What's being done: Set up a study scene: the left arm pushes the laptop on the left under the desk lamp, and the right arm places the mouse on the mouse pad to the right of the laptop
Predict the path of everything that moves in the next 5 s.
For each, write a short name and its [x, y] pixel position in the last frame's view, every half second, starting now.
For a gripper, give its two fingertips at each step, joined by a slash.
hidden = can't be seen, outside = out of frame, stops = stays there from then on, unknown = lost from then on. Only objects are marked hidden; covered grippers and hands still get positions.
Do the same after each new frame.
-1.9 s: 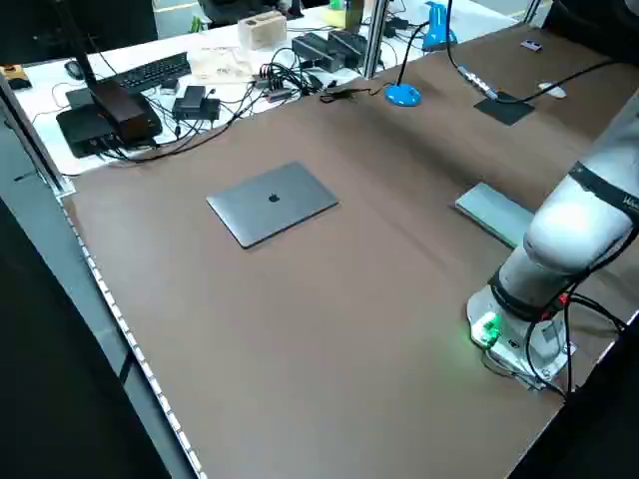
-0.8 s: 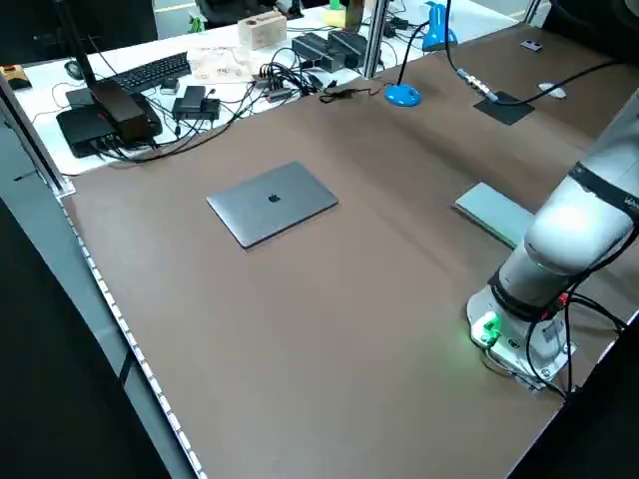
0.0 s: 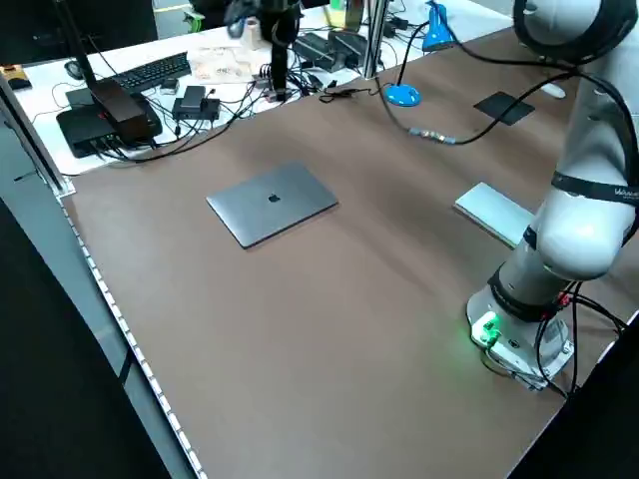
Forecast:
gray laptop: [273, 203] [273, 203] [273, 203] [273, 202] [275, 201] [277, 199] [287, 192] [309, 178] [331, 165] [351, 155] [372, 145]
white computer mouse: [552, 90] hidden hidden hidden hidden hidden hidden hidden hidden hidden [501, 100]
left gripper: [277, 96]/[282, 98] [259, 141]/[264, 144] [240, 186]/[246, 190] [224, 229]/[230, 234] [228, 231]/[233, 235] [231, 233]/[237, 237] [244, 227]/[249, 230] [271, 210]/[276, 213] [297, 193]/[302, 196] [320, 182]/[325, 185] [342, 170]/[347, 173]
right gripper: outside outside outside [547, 72]/[567, 79] [546, 78]/[564, 85] [546, 83]/[561, 90] [540, 84]/[554, 91] [527, 77]/[541, 84] [515, 75]/[529, 82] [505, 85]/[519, 92] [495, 95]/[509, 102]

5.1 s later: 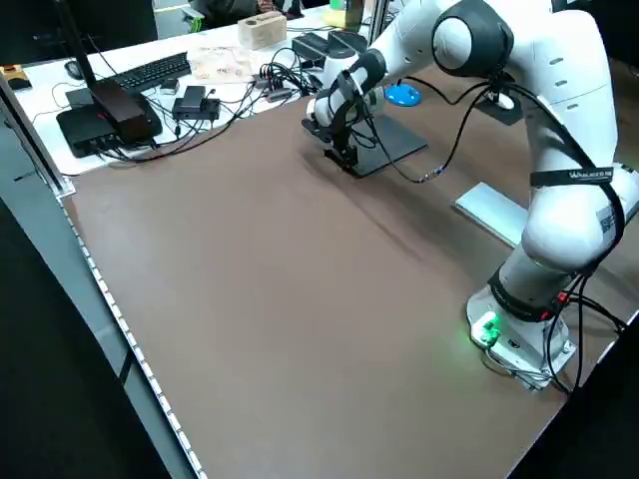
gray laptop: [374, 144] [391, 138] [408, 133] [425, 128] [436, 125] stops
left gripper: [345, 169]/[350, 172] [365, 162]/[370, 165] [385, 156]/[390, 158] [405, 152]/[410, 154] [417, 150]/[422, 152] [416, 146]/[420, 148] [398, 134]/[402, 136] [381, 123]/[385, 125] [352, 107]/[356, 109] [317, 88]/[322, 90] [283, 70]/[288, 72]
right gripper: [494, 97]/[508, 104] [493, 86]/[510, 94] [493, 76]/[512, 84] outside outside outside outside outside outside outside outside

